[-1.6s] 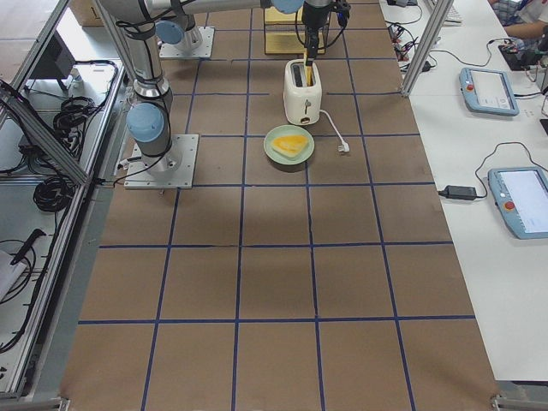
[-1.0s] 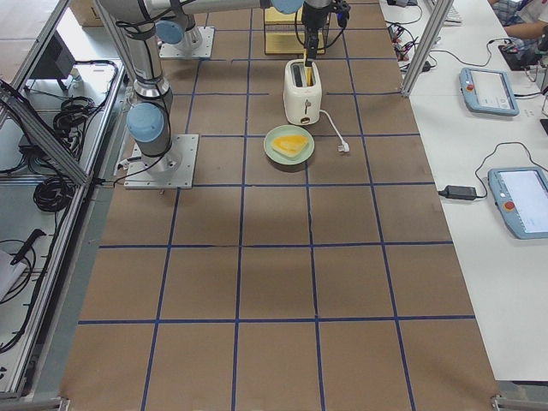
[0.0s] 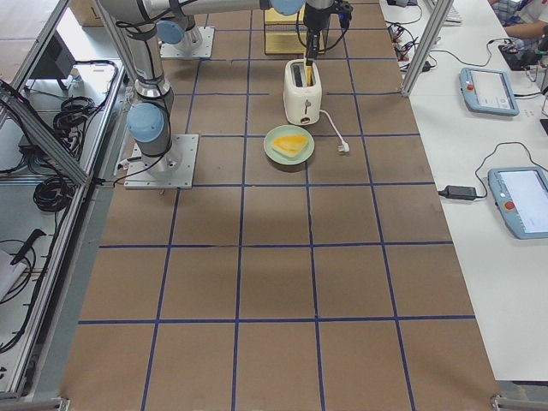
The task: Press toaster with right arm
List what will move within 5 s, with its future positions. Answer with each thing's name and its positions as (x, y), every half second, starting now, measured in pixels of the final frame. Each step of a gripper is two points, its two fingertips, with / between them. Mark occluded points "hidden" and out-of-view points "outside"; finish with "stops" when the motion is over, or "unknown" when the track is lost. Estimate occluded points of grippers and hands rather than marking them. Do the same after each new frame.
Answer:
black robot gripper: (309, 66)/(309, 64) (311, 73)/(311, 71) (313, 79)/(312, 78) (310, 92)/(310, 91) (308, 102)/(307, 102) (309, 103)/(307, 103) (310, 104)/(308, 104) (310, 106)/(308, 106) (309, 108)/(308, 108) stops

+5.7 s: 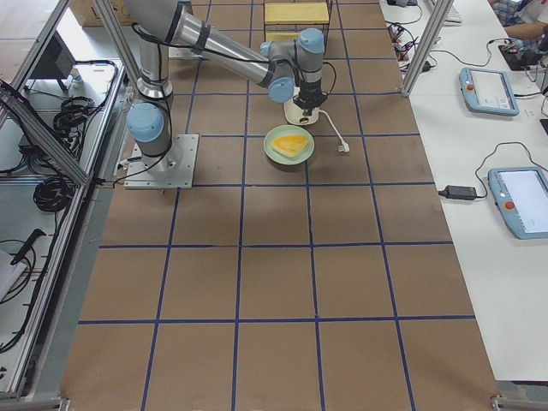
toaster lever: (306, 115) (306, 115) (306, 115) (306, 109) (306, 104) stops
black robot gripper: (309, 116)/(307, 116) (309, 116)/(307, 116) (309, 116)/(307, 116) (311, 112)/(309, 112) (312, 106)/(310, 105) (309, 88)/(308, 87) (307, 70)/(306, 69) (304, 58)/(304, 56) (301, 69)/(301, 67) stops

